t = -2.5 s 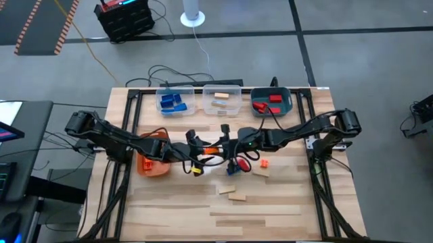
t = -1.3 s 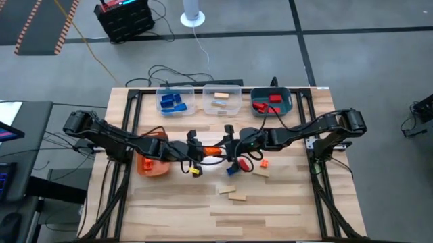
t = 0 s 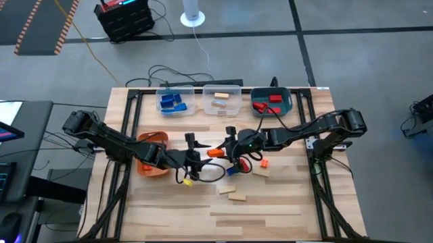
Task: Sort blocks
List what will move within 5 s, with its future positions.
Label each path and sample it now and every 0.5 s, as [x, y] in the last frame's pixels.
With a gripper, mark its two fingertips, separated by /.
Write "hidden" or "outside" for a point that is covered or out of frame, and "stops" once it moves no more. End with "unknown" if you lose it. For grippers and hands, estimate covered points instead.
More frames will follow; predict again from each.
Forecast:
long orange brick: [216, 153] [215, 153] [186, 156] [160, 156] hidden hidden hidden hidden [156, 153] stops
blue block: [233, 170] [233, 170] [233, 170] [233, 170] [233, 170] [233, 169] [233, 169] [230, 165] [224, 160] [221, 160] [218, 162]
robot's left gripper: [211, 147]/[213, 158] [213, 150]/[214, 155] [191, 152]/[192, 157] [147, 152]/[150, 157] [157, 146]/[161, 154] [171, 142]/[175, 150] [175, 140]/[179, 148] [177, 140]/[180, 149] [202, 151]/[202, 160] [215, 156]/[213, 164] [218, 158]/[216, 166]
robot's right gripper: [217, 158]/[216, 149] [215, 158]/[214, 148] [229, 155]/[229, 143] [246, 145]/[247, 134] [235, 171]/[232, 159] [235, 173]/[233, 161] [232, 175]/[230, 164] [230, 171]/[229, 164] [224, 164]/[221, 156] [220, 165]/[218, 158] [217, 167]/[214, 160]

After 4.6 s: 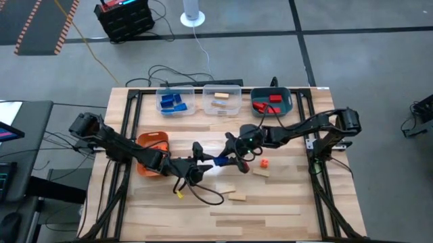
blue block: [221, 161] [218, 163] [219, 162] hidden hidden hidden [168, 103] stops
robot's left gripper: [215, 158]/[213, 165] [219, 159]/[216, 166] [219, 161]/[218, 164] [195, 130]/[195, 134] [170, 102]/[173, 105] [167, 102]/[171, 107] [165, 98]/[171, 104] [167, 106]/[173, 113] [167, 110]/[173, 116] [167, 110]/[173, 116] [171, 112]/[176, 119]
robot's right gripper: [220, 165]/[217, 158] [217, 168]/[214, 161] [216, 167]/[213, 157] [229, 147]/[229, 136] [230, 165]/[228, 154] [240, 166]/[240, 154] [243, 160]/[249, 151] [242, 169]/[248, 160] [251, 172]/[256, 162] [255, 176]/[258, 166] [255, 173]/[256, 167]

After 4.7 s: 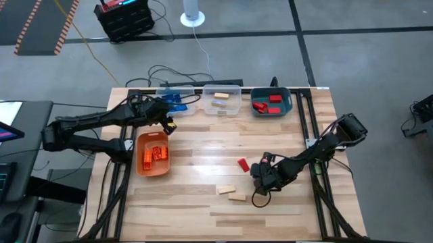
robot's left gripper: [167, 110]/[173, 117] [180, 113]/[184, 121] [191, 109]/[197, 116] [198, 104]/[203, 112] [194, 108]/[200, 115] [194, 109]/[199, 117] [192, 111]/[198, 118] [194, 113]/[199, 121] [194, 113]/[199, 121] [194, 113]/[199, 121] [197, 117]/[201, 126]
robot's right gripper: [256, 175]/[258, 169] [249, 164]/[251, 158] [228, 128]/[230, 122] [212, 103]/[214, 98] [213, 101]/[215, 95] [225, 112]/[228, 104] [245, 148]/[247, 139] [257, 161]/[260, 153] [256, 166]/[259, 157] [257, 165]/[259, 158] [251, 162]/[253, 155]

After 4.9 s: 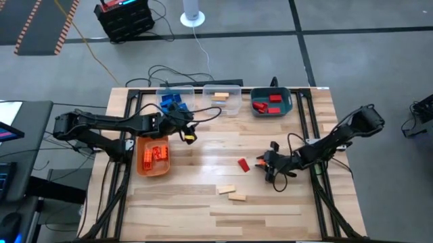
small orange brick: [262, 162] [252, 157] [241, 152] [230, 147] [227, 146] hidden hidden [197, 147] hidden hidden hidden
robot's left gripper: [195, 114]/[199, 122] [215, 134]/[215, 144] [224, 143]/[224, 151] [222, 142]/[222, 150] [226, 148]/[225, 157] [227, 147]/[226, 156] [226, 149]/[226, 153] [197, 144]/[198, 148] [158, 151]/[160, 155] [155, 146]/[159, 154] [160, 142]/[165, 149]
robot's right gripper: [255, 165]/[256, 158] [237, 156]/[237, 150] [223, 156]/[222, 150] [222, 153]/[222, 147] [220, 151]/[219, 145] [213, 156]/[212, 150] [216, 157]/[214, 147] [238, 149]/[239, 139] [239, 156]/[240, 146] [241, 162]/[243, 152] [239, 165]/[244, 156]

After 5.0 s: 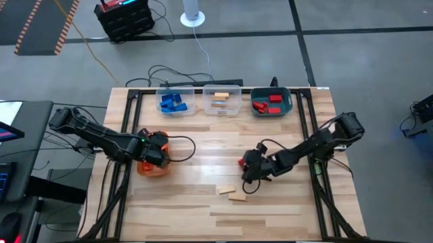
red block: [244, 165] hidden hidden hidden hidden [265, 100] stops
wooden block: [227, 190] [227, 190] [227, 190] [227, 190] [227, 190] [227, 190] [227, 190] [227, 190] [224, 177] [220, 144] [218, 107]
robot's left gripper: [160, 142]/[165, 149] [162, 143]/[167, 150] [178, 131]/[183, 139] [184, 130]/[188, 138] [195, 142]/[198, 151] [216, 168]/[217, 177] [224, 183]/[225, 194] [223, 184]/[224, 195] [224, 186]/[224, 190] [217, 136]/[219, 140] [211, 101]/[213, 105]
robot's right gripper: [239, 165]/[244, 156] [239, 166]/[242, 159] [250, 140]/[253, 135] [264, 104]/[269, 100] [258, 103]/[266, 97] [247, 131]/[252, 122] [253, 145]/[258, 135] [254, 150]/[259, 140] [254, 150]/[259, 140] [255, 148]/[260, 138] [246, 152]/[251, 142]

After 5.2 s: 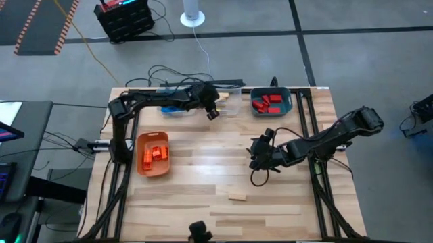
wooden block: [237, 197] [237, 197] [237, 197] [237, 196] [236, 194] [230, 186] [227, 182] [227, 180] [225, 167] [216, 129] [209, 98]
robot's left gripper: [213, 99]/[215, 103] [211, 97]/[215, 105] [215, 120]/[217, 129] [203, 137]/[206, 147] [202, 142]/[204, 153] [213, 163]/[209, 172] [225, 172]/[221, 180] [226, 179]/[225, 181] [226, 168]/[225, 170] [219, 109]/[219, 111] [212, 97]/[214, 103]
robot's right gripper: [246, 149]/[252, 139] [244, 173]/[246, 161] [242, 203]/[242, 191] [238, 202]/[238, 190] [239, 197]/[240, 191] [234, 186]/[234, 180] [230, 184]/[229, 178] [230, 184]/[229, 177] [232, 174]/[232, 161] [243, 155]/[247, 143] [243, 154]/[247, 142]

